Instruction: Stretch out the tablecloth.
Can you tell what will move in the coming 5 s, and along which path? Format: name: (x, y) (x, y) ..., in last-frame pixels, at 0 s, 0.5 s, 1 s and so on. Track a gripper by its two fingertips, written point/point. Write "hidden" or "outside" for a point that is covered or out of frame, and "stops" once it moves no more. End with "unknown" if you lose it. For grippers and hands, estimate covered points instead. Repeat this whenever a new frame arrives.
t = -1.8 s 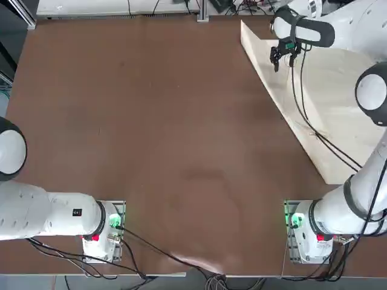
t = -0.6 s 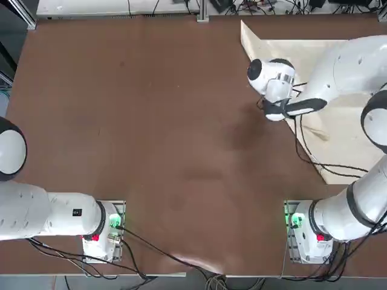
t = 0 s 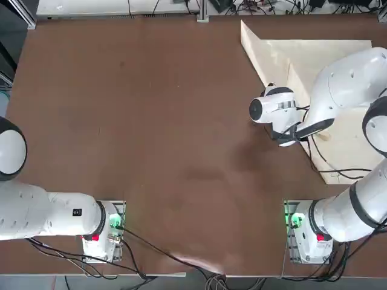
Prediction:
right gripper: (279, 126)/(289, 117) (280, 127)/(290, 119) (281, 129)/(290, 121) (283, 127)/(288, 122) (284, 126)/(287, 123) (284, 126)/(287, 123) (284, 126)/(286, 123) (283, 125)/(286, 123) (282, 125)/(285, 123) stops

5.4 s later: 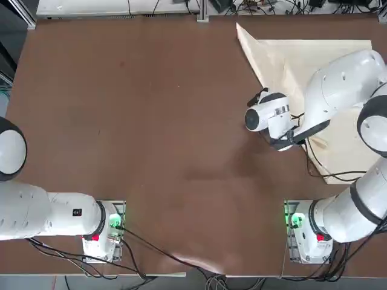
cream tablecloth: (325, 101) (323, 102) (319, 102) (314, 100) (311, 99) (309, 99) (308, 100) (306, 102) (305, 109) stops
right gripper: (276, 126)/(279, 123) (266, 129)/(268, 126) (252, 134)/(254, 132) (239, 140)/(242, 138) (234, 146)/(236, 144) (231, 153)/(233, 150) (230, 159)/(232, 156) (229, 165)/(232, 163) (221, 170)/(235, 172) (216, 168)/(233, 170) (211, 146)/(228, 150)

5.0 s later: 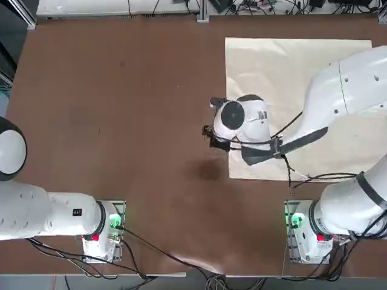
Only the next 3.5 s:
right gripper: (211, 146)/(228, 150) (218, 94)/(236, 100) (241, 51)/(259, 51) (262, 40)/(280, 40) (283, 29)/(301, 29) (294, 23)/(312, 24) outside outside

